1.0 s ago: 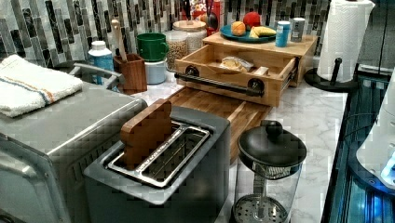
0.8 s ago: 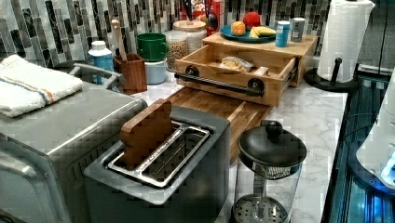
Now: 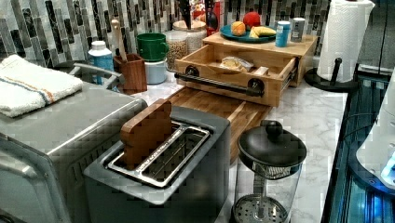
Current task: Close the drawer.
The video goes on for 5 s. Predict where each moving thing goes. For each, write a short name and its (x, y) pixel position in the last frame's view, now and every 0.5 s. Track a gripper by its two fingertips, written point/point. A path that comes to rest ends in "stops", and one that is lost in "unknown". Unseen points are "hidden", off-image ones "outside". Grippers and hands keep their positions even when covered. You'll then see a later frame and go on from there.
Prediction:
wooden drawer with black handle: (236, 74) (236, 74) (236, 74) (236, 74) (236, 74) (236, 74) (236, 74) (237, 73) (238, 71) (241, 68) (246, 64)
black robot gripper: (189, 29)/(209, 26) (184, 34)/(211, 30) (177, 43)/(196, 38) (181, 66)/(185, 63) (196, 86)/(199, 85) (199, 100)/(201, 99) (210, 106)/(213, 105) (212, 100)/(214, 99) (214, 94)/(216, 93) (217, 88)/(219, 87) (221, 82)/(223, 81)

